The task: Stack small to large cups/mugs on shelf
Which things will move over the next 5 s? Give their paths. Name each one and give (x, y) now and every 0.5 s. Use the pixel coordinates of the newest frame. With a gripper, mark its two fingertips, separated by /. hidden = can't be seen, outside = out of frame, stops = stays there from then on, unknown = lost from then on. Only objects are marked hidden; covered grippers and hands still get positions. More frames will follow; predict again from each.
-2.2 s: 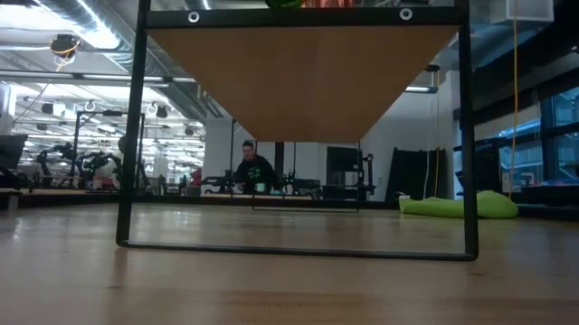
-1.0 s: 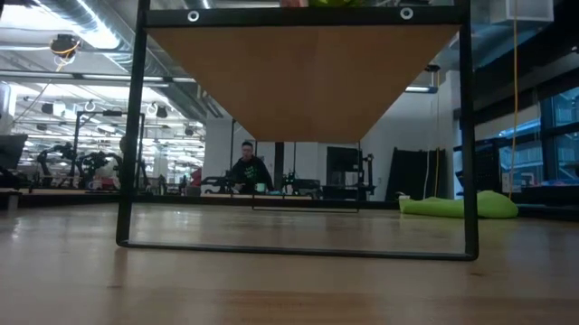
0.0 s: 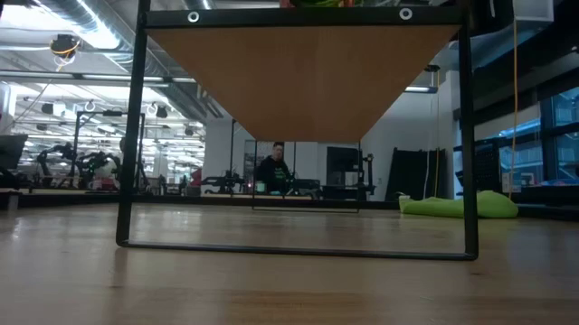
green translucent cup: (317, 2) (239, 48) (160, 95) (131, 125) (114, 153) (97, 180) (89, 187) (88, 187) stops
left gripper: outside outside outside outside outside (112, 150)/(125, 146) (98, 174)/(116, 168) (94, 186)/(113, 180) (93, 190)/(111, 185) (89, 189)/(107, 185) (81, 186)/(99, 183)

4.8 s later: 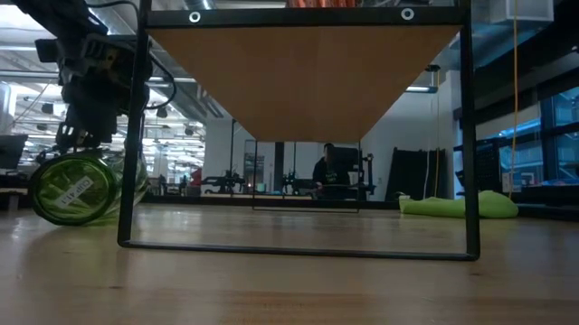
green translucent cup: (88, 187) (79, 187) (81, 187) (47, 187) (38, 185) (38, 183) (25, 190) (34, 190) stops
left gripper: (87, 188)/(105, 184) (72, 182)/(90, 181) (109, 138)/(134, 135) (76, 185)/(101, 183) (54, 190)/(83, 187) (61, 190)/(90, 187) (20, 185)/(52, 183) (7, 185)/(37, 183) stops

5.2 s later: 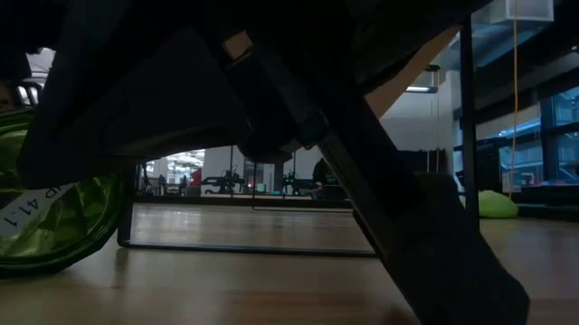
green translucent cup: (34, 191) (29, 190) (35, 171) (27, 144) (19, 130) (18, 122) (24, 122) (31, 122) (36, 122) stops
left gripper: (5, 185)/(33, 183) (9, 172)/(40, 170) (12, 116)/(44, 118) outside outside outside outside outside outside outside outside
right gripper: (24, 181)/(41, 173) (23, 181)/(39, 173) (35, 176)/(51, 169) (16, 190)/(25, 180) outside outside outside outside outside outside outside

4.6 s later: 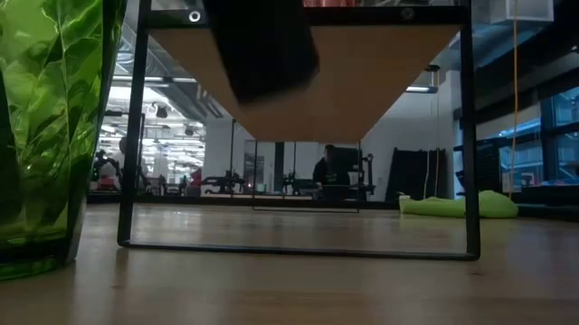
green translucent cup: (36, 122) (36, 122) (33, 120) (30, 118) hidden hidden hidden (284, 2) (304, 2) (307, 2) (309, 2)

